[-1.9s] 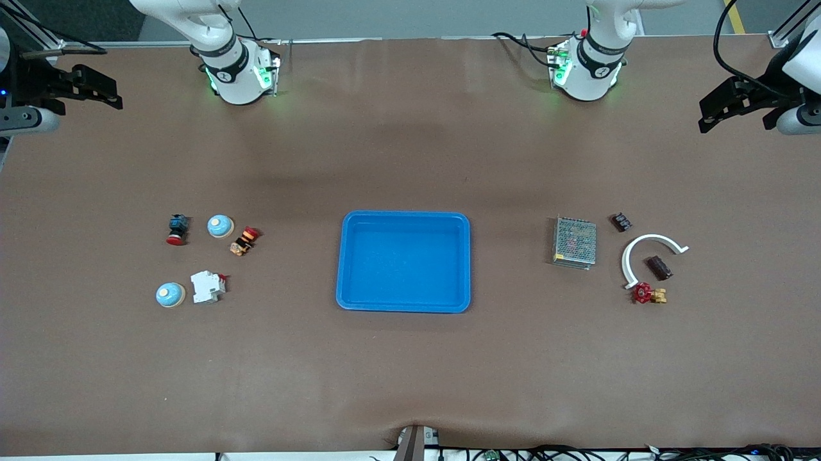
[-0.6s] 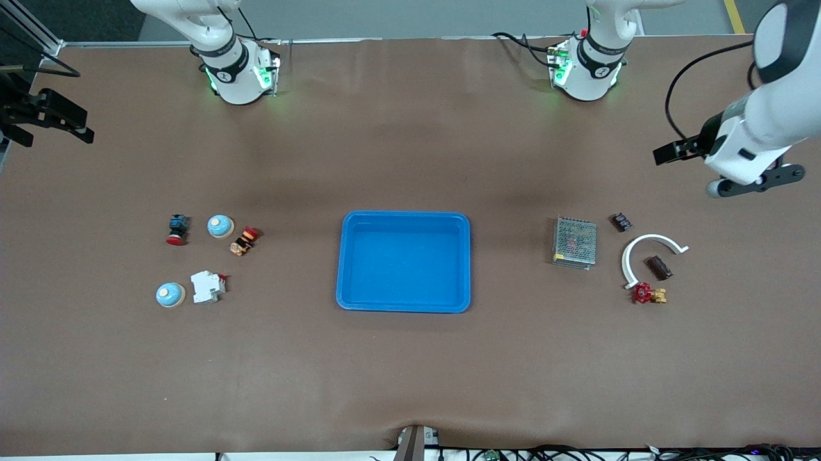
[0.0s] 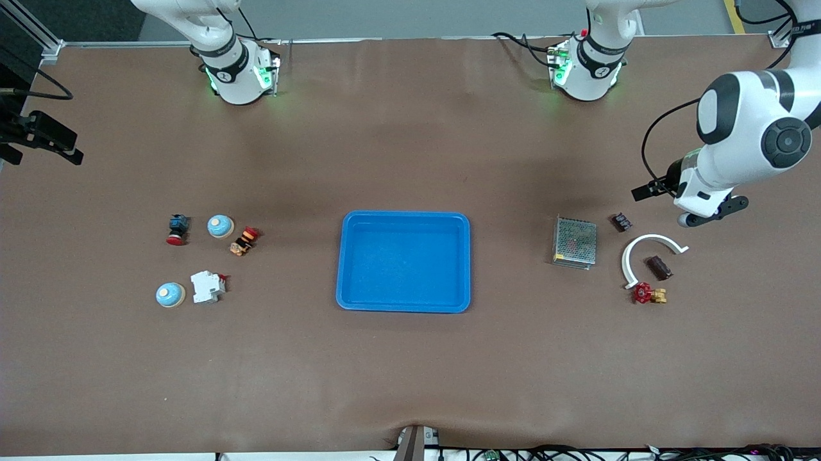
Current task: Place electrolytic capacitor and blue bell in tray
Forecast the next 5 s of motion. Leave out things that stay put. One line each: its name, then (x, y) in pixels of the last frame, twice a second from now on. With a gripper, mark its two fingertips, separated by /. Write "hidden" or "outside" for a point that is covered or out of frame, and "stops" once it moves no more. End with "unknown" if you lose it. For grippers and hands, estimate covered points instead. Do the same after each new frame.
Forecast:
short black electrolytic capacitor: (621, 222) (621, 222) (621, 222) (621, 222) (621, 222) (612, 238) (592, 247) (531, 242) (464, 239) hidden hidden
robot's left gripper: (635, 195)/(670, 182) (637, 214)/(664, 198) (623, 224)/(643, 210) (612, 227)/(630, 214) (611, 226)/(619, 220) (602, 243)/(612, 239) (588, 255)/(599, 250) (518, 243)/(529, 239) (461, 236)/(471, 229) (428, 245)/(436, 237) (431, 248)/(439, 240)
robot's right gripper: (24, 160)/(80, 160) (29, 160)/(83, 162) (33, 160)/(87, 162) (34, 160)/(88, 161) (71, 193)/(121, 194) (120, 222)/(162, 222) (135, 266)/(173, 255) (148, 289)/(177, 264) (152, 307)/(176, 278) stops

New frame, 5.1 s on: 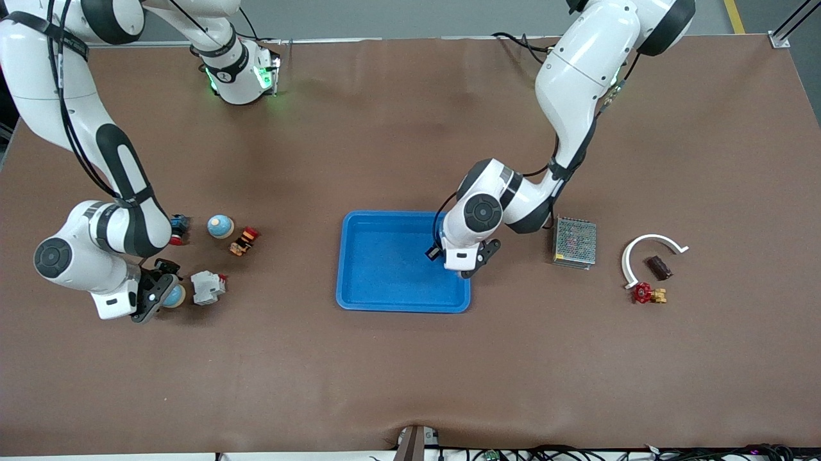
long dark electrolytic capacitor: (658, 268) (658, 268) (658, 268) hidden hidden hidden (658, 268) (658, 268) (658, 268) (657, 269) (643, 277)
blue bell: (171, 295) (171, 295) (172, 295) (173, 296) (205, 288) (237, 280) (270, 272) (306, 262) (342, 252) (372, 244) (376, 241)
robot's left gripper: (433, 249)/(442, 241) (436, 259)/(461, 236) (477, 274)/(505, 250) (559, 278)/(593, 256) (637, 281)/(674, 264) (683, 280)/(717, 264) (669, 272)/(696, 256) (657, 270)/(680, 257) (652, 270)/(667, 262) (651, 270)/(660, 266) (645, 281)/(655, 276)
robot's right gripper: (156, 308)/(177, 279) (158, 308)/(179, 280) (164, 305)/(180, 285) (164, 307)/(179, 287) (155, 312)/(173, 292) (198, 292)/(222, 278) (261, 272)/(286, 265) (333, 252)/(358, 250) (352, 252)/(376, 249) (360, 245)/(383, 241) (365, 244)/(387, 240)

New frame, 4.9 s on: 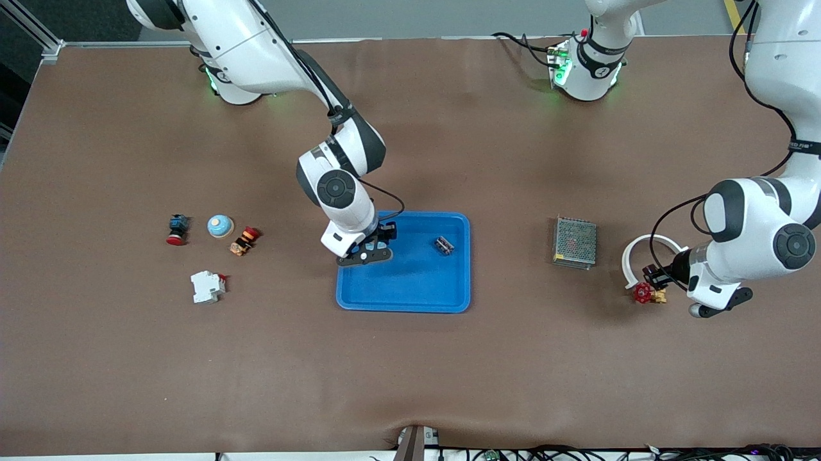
long dark electrolytic capacitor: (654, 275) (604, 283) (550, 288) (507, 285) (474, 281) (451, 277) (441, 277) stops
robot's left gripper: (647, 279)/(657, 275) (606, 289)/(615, 283) (541, 294)/(550, 287) (503, 291)/(512, 283) (467, 285)/(475, 277) (446, 280)/(453, 271) (434, 280)/(441, 271) (431, 284)/(440, 272) (434, 294)/(456, 268) (504, 297)/(534, 271) (579, 282)/(617, 260)
robot's right gripper: (364, 244)/(386, 241) (369, 242)/(390, 238) (366, 244)/(392, 240) (361, 238)/(394, 232) (293, 182)/(335, 173) (212, 178)/(255, 165) (162, 214)/(200, 197) (182, 225)/(215, 207) (194, 232)/(223, 212) (192, 231)/(218, 210) (200, 230)/(226, 209)

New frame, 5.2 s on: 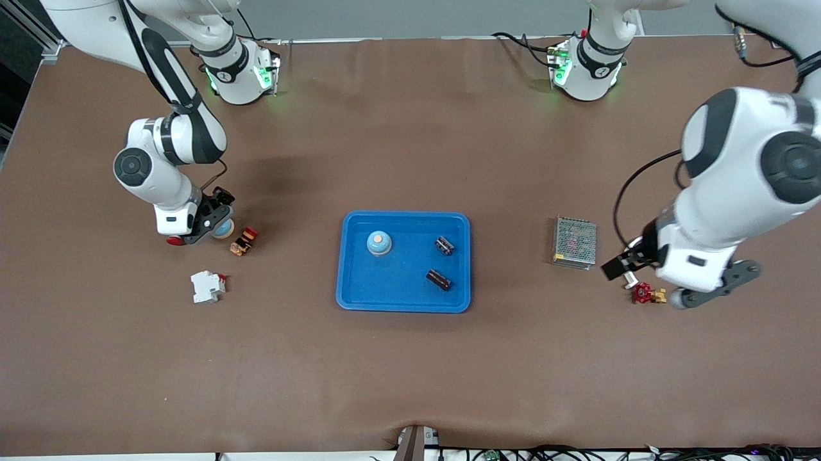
blue bell: (221, 227) (221, 227) (221, 227) (221, 227) (221, 227) (219, 224) (221, 217) (227, 209) (301, 217) (345, 246) (356, 268)
robot's left gripper: (609, 274)/(650, 254) (664, 256)/(710, 240) (714, 236)/(765, 226) (723, 205)/(778, 196) (726, 172)/(784, 163) (703, 146)/(763, 141) stops
robot's right gripper: (204, 232)/(229, 210) (208, 233)/(233, 212) (210, 235)/(234, 214) (211, 236)/(235, 215) (213, 235)/(231, 220) (211, 233)/(229, 218) (185, 221)/(206, 205) (213, 212)/(242, 201) (287, 215)/(317, 210) (330, 240)/(359, 239) (342, 264)/(369, 263)

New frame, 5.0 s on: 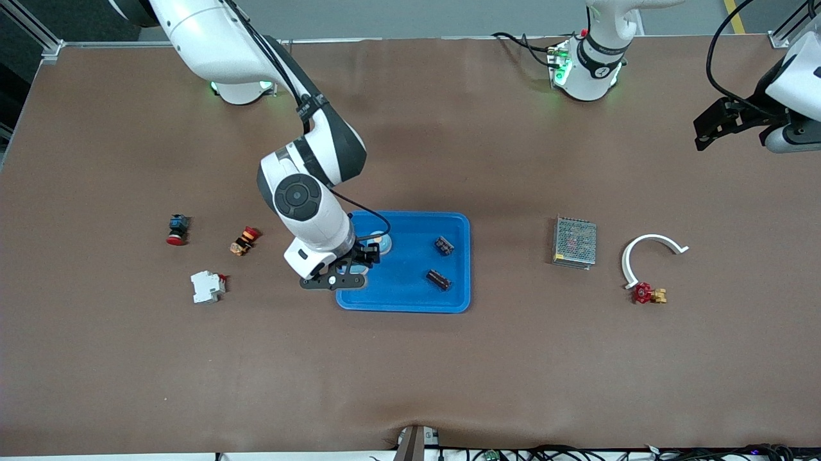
blue bell: (357, 269) (367, 278) (371, 277) (373, 271) stops
robot's right gripper: (343, 265)/(370, 264) (356, 277)/(381, 277) (360, 276)/(384, 276) (363, 272)/(386, 270) (359, 272)/(390, 269) (349, 256)/(385, 251) (307, 184)/(350, 175) (225, 142)/(272, 133) (128, 162)/(176, 159) (56, 185)/(103, 188) (38, 174)/(89, 175)

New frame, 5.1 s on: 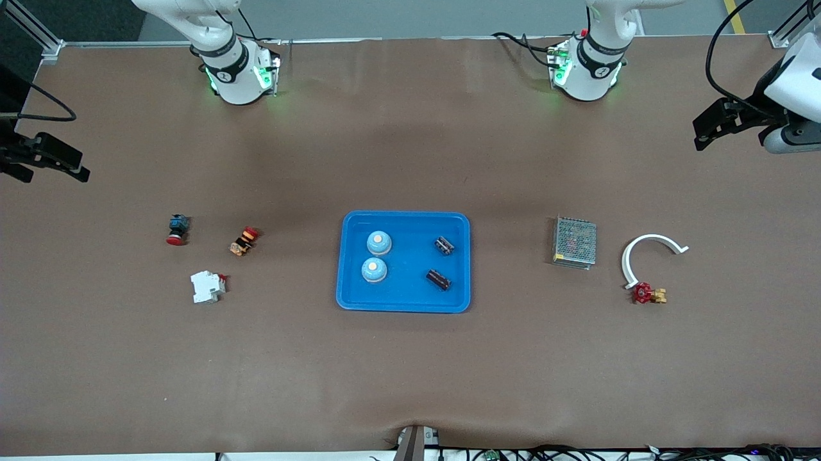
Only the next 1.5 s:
robot's right gripper: (34, 178)/(86, 178) (42, 179)/(92, 180) (47, 171)/(97, 172) (50, 171)/(100, 172)

